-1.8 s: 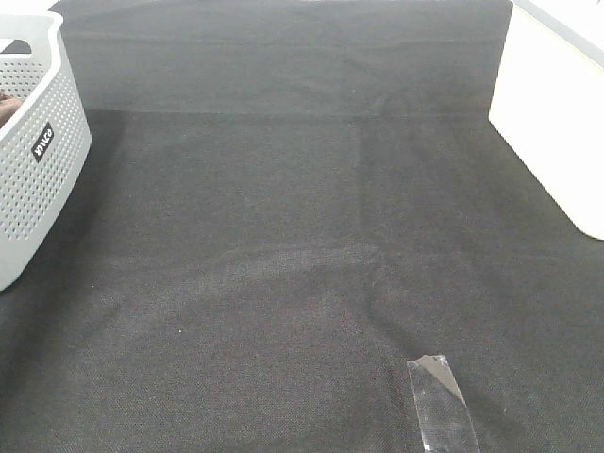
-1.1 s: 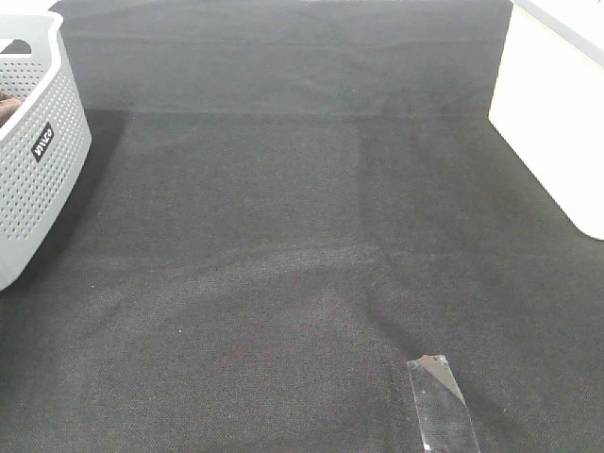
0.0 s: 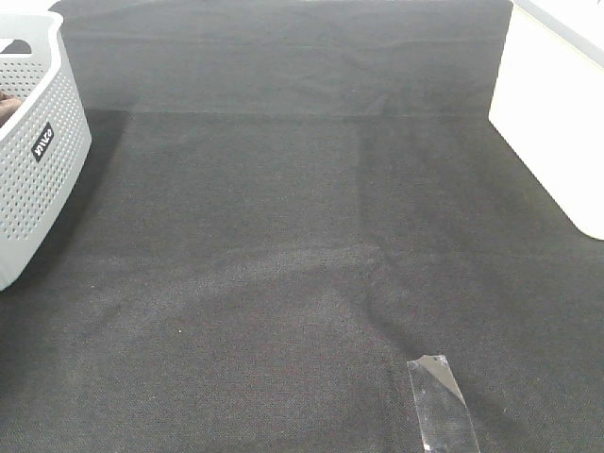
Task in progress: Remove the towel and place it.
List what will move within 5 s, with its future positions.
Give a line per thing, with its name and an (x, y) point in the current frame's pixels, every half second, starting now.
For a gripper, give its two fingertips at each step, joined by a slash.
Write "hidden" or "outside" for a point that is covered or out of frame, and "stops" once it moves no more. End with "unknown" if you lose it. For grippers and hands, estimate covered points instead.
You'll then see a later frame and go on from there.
brown towel: (7, 108) (7, 104) (7, 100) (11, 79) (63, 69) (157, 74) (185, 80) (199, 76) (197, 76) (201, 77) (208, 83)
right gripper: outside outside outside outside outside (444, 96)/(493, 53) (396, 103)/(430, 62) (322, 113)/(350, 74) (271, 152)/(310, 106) (277, 138)/(292, 119) (283, 133)/(287, 127)

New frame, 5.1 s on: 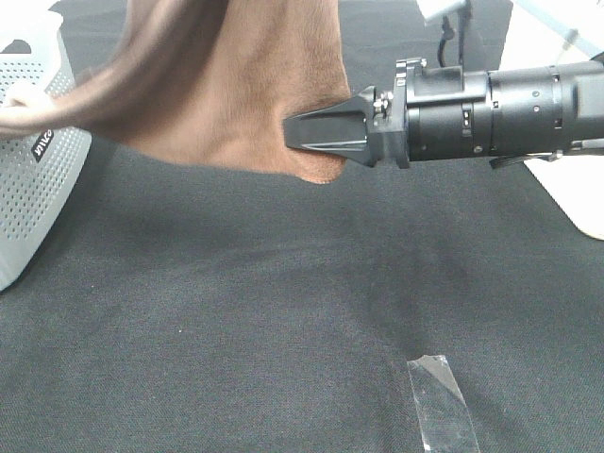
brown towel: (210, 85) (221, 86) (313, 156) (338, 96) (317, 83) (292, 74) (273, 69) (269, 71) (264, 74) (260, 90) (286, 165)
right gripper: (284, 133)/(288, 127) (314, 97)/(317, 91) outside outside outside outside outside outside outside outside (522, 109)/(530, 119)

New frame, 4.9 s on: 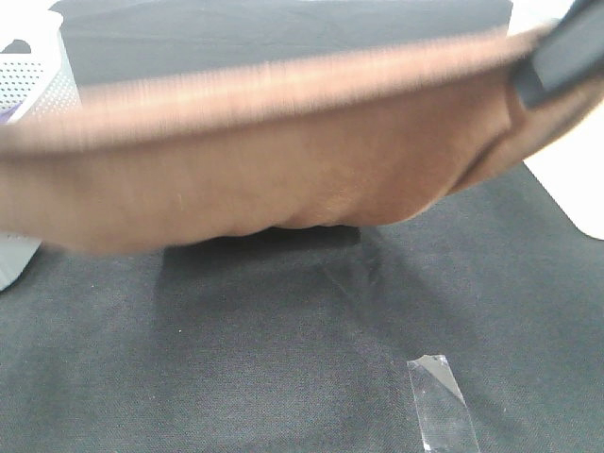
brown towel: (288, 153) (275, 245) (267, 310) (264, 325) stops
right gripper: (520, 87)/(528, 96) (535, 255)/(543, 265) (532, 379)/(542, 389) outside outside outside outside outside outside outside (475, 364)/(551, 360)

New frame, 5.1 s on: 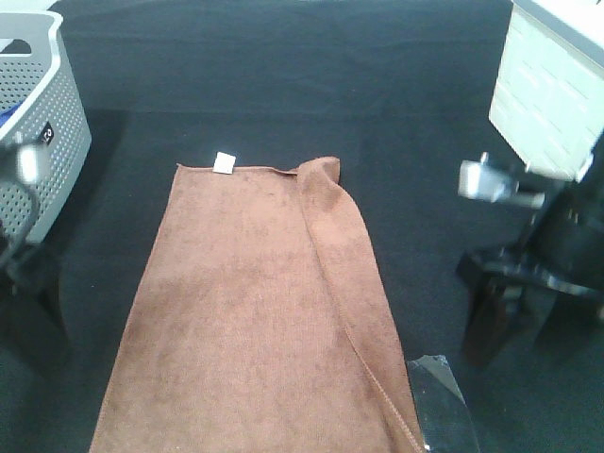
left gripper: (0, 363)/(59, 375) (46, 206)/(113, 217) (77, 183)/(139, 191) (110, 174)/(168, 174) (136, 184)/(188, 185) (149, 197)/(198, 197) (150, 201)/(200, 200) (150, 203)/(199, 202) stops
right gripper: (475, 364)/(551, 360) (514, 191)/(580, 201) (481, 161)/(542, 176) (404, 184)/(460, 195) (344, 181)/(395, 187) (305, 166)/(352, 164) (292, 170)/(331, 164) (300, 180)/(328, 176) (307, 190)/(325, 188) (332, 178)/(344, 176) (362, 157)/(371, 156)

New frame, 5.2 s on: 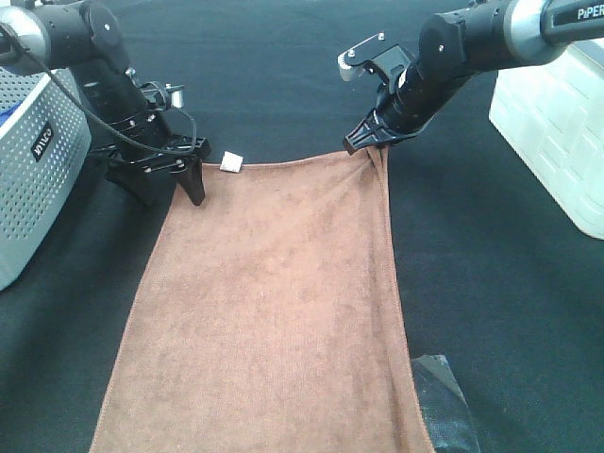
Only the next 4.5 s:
left gripper: (149, 206)/(198, 204) (149, 206)/(198, 204) (150, 199)/(199, 197) (146, 191)/(197, 189) (133, 188)/(184, 186) (131, 191)/(180, 187) (138, 193)/(185, 187) (142, 193)/(187, 185) (155, 193)/(200, 186) (173, 193)/(219, 189)
right gripper: (375, 149)/(382, 147) (378, 155)/(389, 151) (392, 160)/(421, 154) (411, 154)/(449, 156) (416, 143)/(451, 152) (399, 156)/(433, 166) (382, 171)/(416, 183) (376, 170)/(410, 186) (364, 167)/(401, 185) (348, 166)/(387, 182)

